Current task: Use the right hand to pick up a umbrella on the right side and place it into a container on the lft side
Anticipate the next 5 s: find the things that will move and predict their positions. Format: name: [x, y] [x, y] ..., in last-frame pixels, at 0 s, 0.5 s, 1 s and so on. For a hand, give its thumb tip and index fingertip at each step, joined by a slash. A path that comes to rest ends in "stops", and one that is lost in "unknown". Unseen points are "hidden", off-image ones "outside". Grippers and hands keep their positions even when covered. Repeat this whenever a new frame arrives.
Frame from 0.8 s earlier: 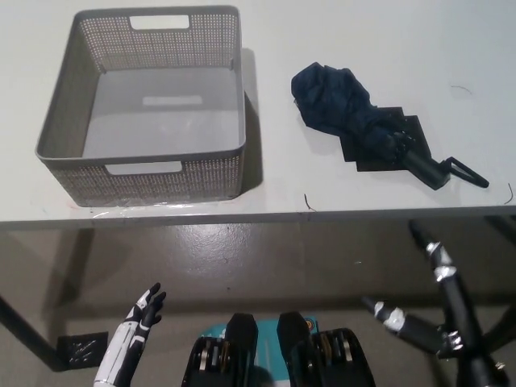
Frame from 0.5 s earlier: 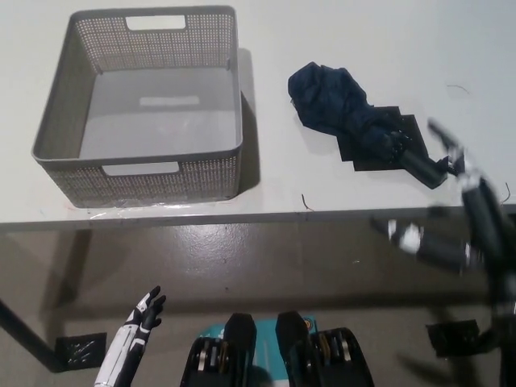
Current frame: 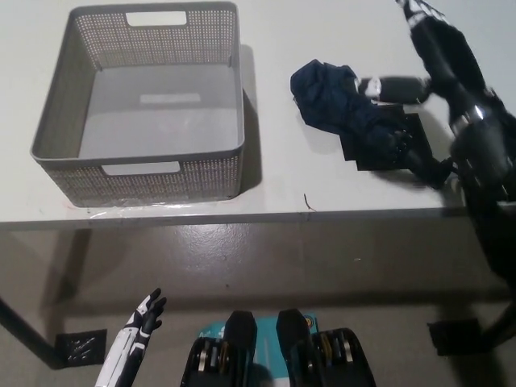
folded navy umbrella: [363, 121] [363, 121] [363, 121] [370, 113] [380, 97] hidden hidden [97, 31] [126, 71] [171, 96] [167, 96]
left robot hand: [161, 323]/[160, 289] [164, 323]/[163, 290] [167, 319]/[166, 287] [170, 311]/[169, 280] [170, 307]/[170, 276] [170, 308]/[169, 277] [174, 319]/[173, 288] [178, 329]/[177, 297] [183, 322]/[180, 288] stops
right robot hand: [343, 84]/[391, 0] [363, 123]/[401, 63] [369, 148]/[401, 107] [379, 143]/[406, 109] [387, 128]/[417, 99] [355, 25]/[385, 19] [236, 29]/[260, 4] [125, 67]/[141, 16] [134, 92]/[148, 29] [154, 71]/[187, 9] [162, 44]/[214, 0]

